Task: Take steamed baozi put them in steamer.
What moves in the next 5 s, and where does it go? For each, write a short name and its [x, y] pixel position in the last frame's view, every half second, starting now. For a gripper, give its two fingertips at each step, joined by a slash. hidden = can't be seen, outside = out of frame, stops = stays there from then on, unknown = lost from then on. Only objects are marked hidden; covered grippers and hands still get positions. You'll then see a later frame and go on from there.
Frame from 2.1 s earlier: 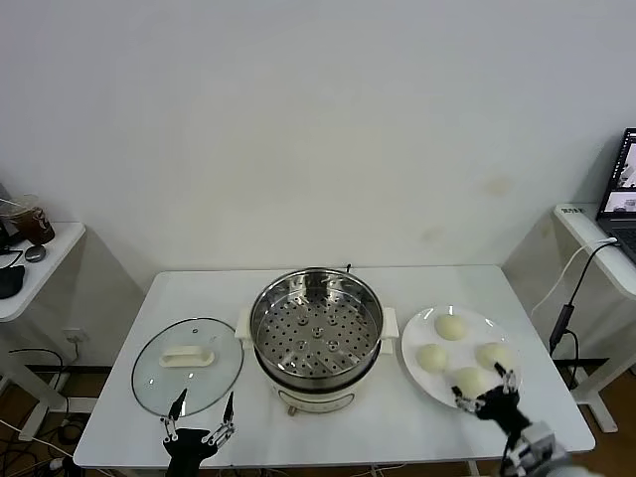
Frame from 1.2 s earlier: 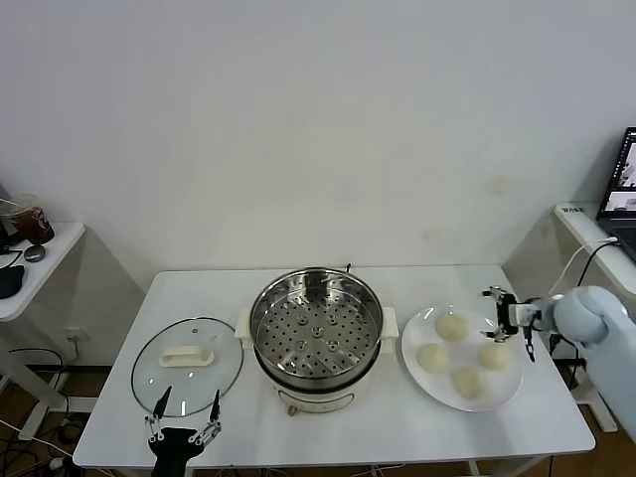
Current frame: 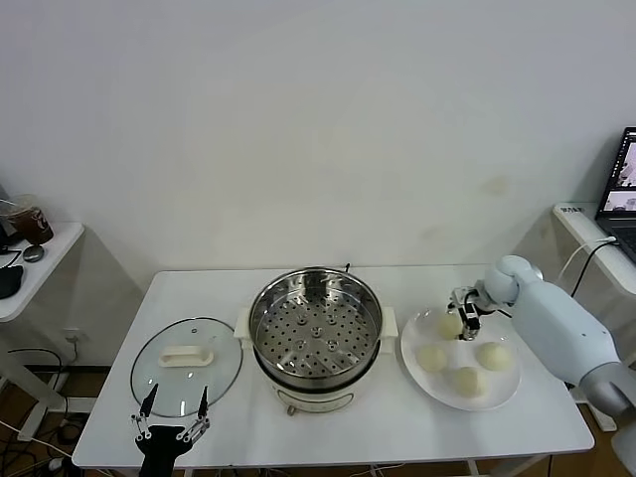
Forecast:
white steamed bun: [451, 326] [447, 325] [454, 313] [411, 265] [346, 275] [316, 294] [312, 301] stops
robot's left gripper: [154, 384]/[202, 387] [154, 384]/[202, 387] [155, 382]/[204, 384] [150, 374]/[199, 376] [135, 371]/[186, 372] [133, 373]/[184, 373] [130, 375]/[182, 375] [132, 373]/[184, 373] [136, 373]/[188, 374] [136, 376]/[188, 378] [129, 381]/[181, 382]
robot's right gripper: [446, 316]/[453, 339] [446, 317]/[452, 336] [450, 290]/[457, 310] [385, 245]/[397, 266] [310, 276]/[330, 292] [303, 297]/[326, 305] [299, 295]/[330, 304] [312, 276]/[347, 292] [416, 277]/[439, 311] [453, 329]/[467, 365] [442, 337]/[454, 371]

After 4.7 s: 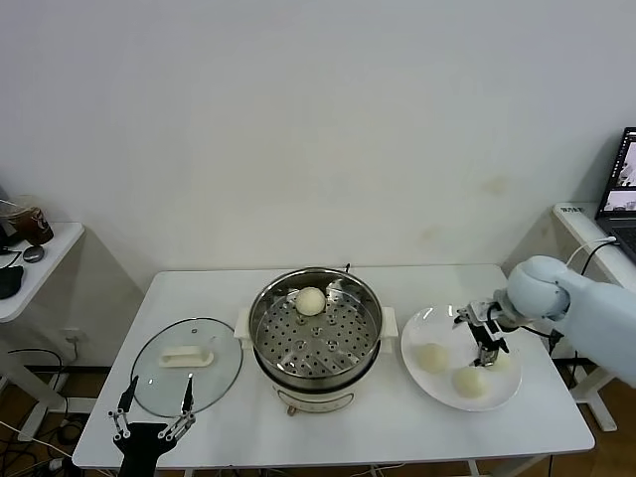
white steamed bun: [432, 358] [432, 358] [432, 357] [432, 354] [427, 299] [355, 275] [309, 297] [283, 321] [278, 328] stops
robot's left gripper: [133, 378]/[185, 379] [127, 381]/[180, 382] [125, 381]/[178, 381] [126, 378]/[179, 378] [134, 371]/[187, 372] [133, 368]/[185, 369] [129, 368]/[180, 368] [128, 369]/[179, 369] [125, 369]/[177, 368] [127, 365]/[178, 365] [130, 366]/[180, 366]
robot's right gripper: [454, 334]/[467, 370] [433, 339]/[445, 373] [425, 343]/[434, 369] [431, 342]/[438, 362] [419, 273]/[425, 296] [335, 265]/[339, 290] [295, 299]/[298, 323] [282, 314]/[283, 338] [281, 305]/[284, 340] [345, 281]/[358, 318] [444, 308]/[461, 345]

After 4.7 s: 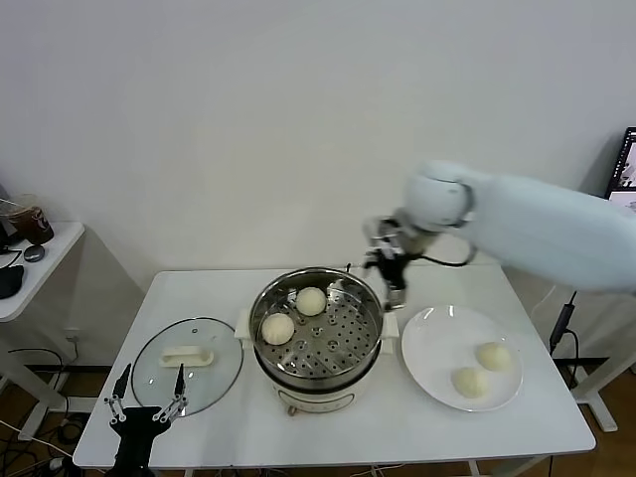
white steamed bun: [469, 382] [469, 382] [469, 382] [469, 382] [470, 376] [473, 362] [451, 352] [393, 347] [334, 343] [320, 349] [327, 353]
robot's left gripper: [127, 365]/[178, 365] [129, 368]/[179, 369] [128, 372]/[179, 371] [126, 372]/[176, 372] [125, 373]/[176, 373] [125, 372]/[176, 372] [125, 366]/[176, 366] [121, 365]/[172, 365] [116, 368]/[168, 367] [112, 370]/[164, 368] [112, 371]/[164, 369]
robot's right gripper: [391, 284]/[407, 321] [462, 332]/[480, 369] [476, 362]/[492, 400] [466, 364]/[480, 400] [463, 373]/[472, 397] [469, 370]/[475, 387] [443, 303]/[450, 320] [352, 281]/[364, 296] [302, 331]/[322, 340] [311, 356]/[334, 359] [309, 350]/[347, 355]

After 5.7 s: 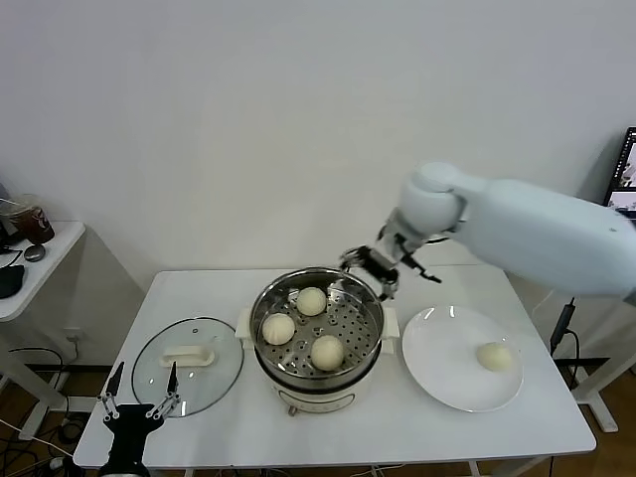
white steamed bun: [494, 357] [494, 357] [494, 357] [494, 357] [493, 355] [488, 334] [459, 307] [403, 310] [347, 313] [348, 317] [349, 319]
robot's left gripper: [120, 363]/[171, 363] [130, 360]/[180, 361] [121, 358]/[172, 358] [116, 358]/[166, 358] [114, 359]/[165, 358] [114, 358]/[165, 358] [127, 352]/[177, 353] [120, 349]/[171, 350] [119, 352]/[170, 352] [116, 353]/[167, 352] [114, 351]/[165, 350]
robot's right gripper: [358, 271]/[386, 303] [454, 297]/[469, 332] [493, 330]/[505, 366] [496, 341]/[506, 375] [489, 346]/[496, 371] [494, 337]/[498, 353] [426, 263]/[429, 281] [346, 279]/[349, 298] [349, 308]/[352, 326] [346, 308]/[351, 335] [346, 285]/[348, 323]

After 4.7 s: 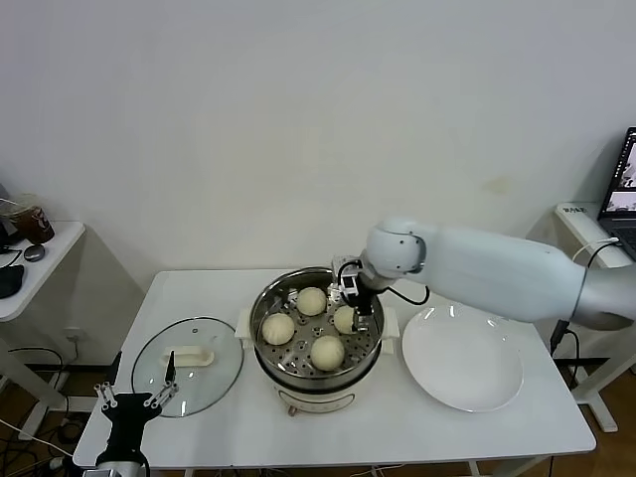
glass lid with cream handle: [188, 367] [188, 367] [188, 367] [188, 367] [188, 367] [188, 367] [188, 367] [188, 367] [184, 367] [169, 365] [168, 336]
robot's left gripper: [117, 352]/[168, 352] [109, 348]/[161, 345] [122, 350]/[173, 348] [127, 349]/[178, 353] [159, 353]/[184, 377] [180, 355]/[185, 380] [182, 336]/[183, 360] [183, 326]/[184, 346] [179, 334]/[180, 341] [165, 331]/[166, 333] [140, 293]/[143, 297]
robot's right gripper: [345, 298]/[351, 333] [351, 270]/[347, 310] [383, 233]/[357, 269] [508, 313]/[464, 324] [545, 368]/[497, 369] [542, 385]/[496, 383] [538, 392]/[491, 390] [535, 394]/[489, 392] [527, 392]/[481, 391] [513, 394]/[469, 396] [493, 393]/[450, 398]

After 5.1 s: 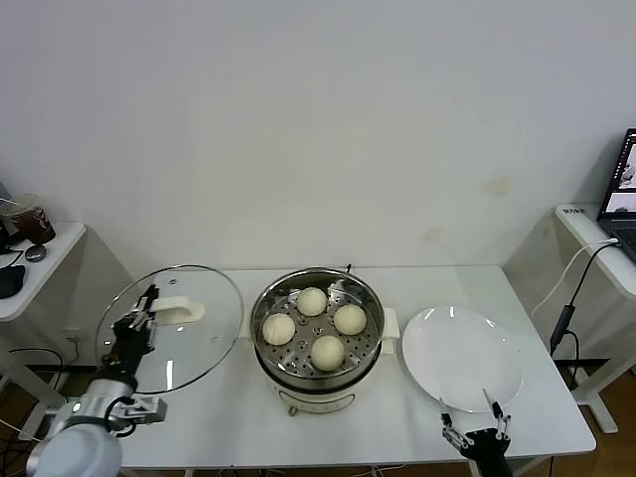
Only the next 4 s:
glass lid with cream handle: [169, 329] [245, 324] [275, 322] [305, 321] [317, 321] stops
robot's left gripper: [149, 287]/[152, 290] [229, 279]/[231, 283] [290, 275]/[291, 278] [307, 275]/[308, 279] [311, 278]/[311, 282] [308, 283]/[309, 287] [308, 283]/[311, 296] [271, 307]/[301, 337] [200, 364]/[248, 377]
robot's right gripper: [489, 392]/[447, 398] [480, 387]/[437, 392] [480, 386]/[438, 392] [478, 387]/[436, 393] [477, 388]/[435, 395] [474, 389]/[432, 397] [474, 391]/[432, 398] [472, 392]/[430, 399] [461, 395]/[420, 403]

